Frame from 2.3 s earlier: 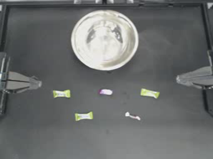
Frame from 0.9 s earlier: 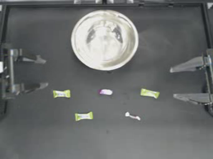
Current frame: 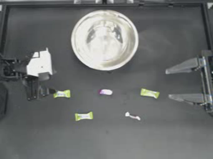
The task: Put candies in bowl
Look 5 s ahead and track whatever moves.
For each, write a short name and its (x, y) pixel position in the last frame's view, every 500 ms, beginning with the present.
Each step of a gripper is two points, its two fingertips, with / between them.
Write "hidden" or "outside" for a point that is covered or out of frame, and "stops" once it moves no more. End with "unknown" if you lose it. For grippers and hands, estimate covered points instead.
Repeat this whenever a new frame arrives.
green and white wrapped candy: (62, 94) (62, 94) (62, 94) (62, 93) (61, 92) (69, 81) (76, 40) (95, 30) (101, 31) (100, 43) (100, 45)
left gripper: (56, 72)/(58, 92) (61, 80)/(62, 99) (63, 85)/(64, 102) (64, 88)/(64, 98) (64, 90)/(64, 95) (71, 78)/(71, 83) (79, 37)/(81, 42) (97, 27)/(99, 31) (104, 27)/(105, 32) (100, 20)/(106, 34) (84, 38)/(88, 56)

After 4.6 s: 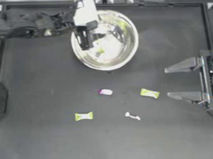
green and white wrapped candy: (150, 93) (150, 93) (150, 93) (150, 93) (150, 93) (150, 93) (150, 93) (149, 92) (145, 91) (136, 76) (123, 51)
left gripper: (100, 18)/(106, 35) (80, 43)/(83, 62) (67, 56)/(69, 74) (55, 69)/(55, 86) (49, 74)/(49, 92) stops
right gripper: (165, 70)/(167, 94) (165, 70)/(167, 94) (162, 67)/(162, 89) (159, 65)/(157, 84) (152, 68)/(150, 85) (147, 78)/(146, 93) (147, 83)/(146, 95) (147, 88)/(146, 93) (143, 87)/(142, 92) (133, 71)/(133, 76) (120, 46)/(120, 51)

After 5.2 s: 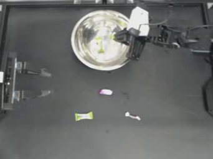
green and white wrapped candy: (100, 45) (97, 44) (94, 43) stops
green and white wrapped candy: (118, 40) (115, 45) (111, 49) stops
left gripper: (51, 75)/(50, 92) (51, 75)/(51, 91) (52, 74)/(52, 91) (52, 73)/(52, 90) (51, 75)/(51, 92) (56, 80)/(56, 96) (68, 88)/(68, 105) (77, 97)/(77, 113) (82, 104)/(81, 120) (84, 111)/(83, 126) (86, 111)/(85, 124)
right gripper: (114, 35)/(114, 40) (112, 29)/(110, 40) (111, 24)/(106, 40) (122, 43)/(118, 63) (147, 63)/(148, 84) (163, 68)/(164, 89) (165, 69)/(167, 90) (168, 69)/(169, 90) stops

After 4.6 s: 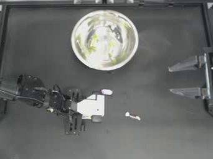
green and white wrapped candy: (84, 116) (84, 116) (84, 112) (89, 79) (95, 53) (102, 48) (110, 43) (113, 41) stops
left gripper: (85, 111)/(84, 126) (86, 111)/(85, 123) (87, 109)/(87, 114) (91, 76)/(92, 82) (95, 48)/(97, 55) (98, 36)/(102, 48) (101, 24)/(107, 41) (100, 22)/(106, 42) (90, 39)/(92, 62) (71, 61)/(71, 84) (64, 69)/(63, 91)
right gripper: (168, 69)/(170, 90) (168, 69)/(170, 90) (168, 69)/(170, 90) (168, 69)/(170, 90) (168, 69)/(169, 90) (168, 69)/(169, 90) (168, 69)/(169, 90) (168, 69)/(169, 90) (168, 69)/(169, 90) (168, 71)/(169, 91) (158, 77)/(157, 96)

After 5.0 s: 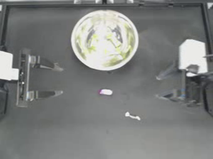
white twist-wrapped candy: (133, 116) (133, 116) (133, 116) (133, 116) (132, 116) (132, 116) (129, 106) (123, 86) (116, 46) (108, 33) (105, 36)
left gripper: (63, 70)/(63, 92) (59, 71)/(59, 93) (56, 73)/(56, 94) stops
right gripper: (157, 78)/(156, 96) (147, 90)/(145, 108) (138, 101)/(136, 117) (134, 108)/(131, 120) (133, 110)/(131, 119) (132, 112)/(130, 118) (128, 103)/(127, 108) (121, 83)/(121, 87) (115, 44)/(115, 48) (106, 30)/(106, 34) (110, 31)/(108, 41)

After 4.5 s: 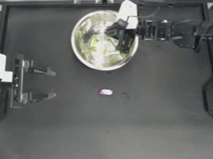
white twist-wrapped candy: (108, 33) (105, 37) (103, 40) (102, 42) stops
left gripper: (56, 74)/(56, 95) (56, 74)/(56, 95) (56, 74)/(56, 95) (56, 74)/(57, 95) (57, 73)/(57, 94) (75, 63)/(77, 83) (93, 72)/(94, 90) (102, 78)/(102, 95) (105, 82)/(105, 96) (106, 84)/(105, 97) (107, 86)/(106, 97)
right gripper: (106, 30)/(105, 33) (110, 31)/(108, 42) (114, 33)/(111, 50) (128, 44)/(125, 66) (151, 66)/(151, 88) (159, 72)/(161, 93) (161, 72)/(163, 94) stops

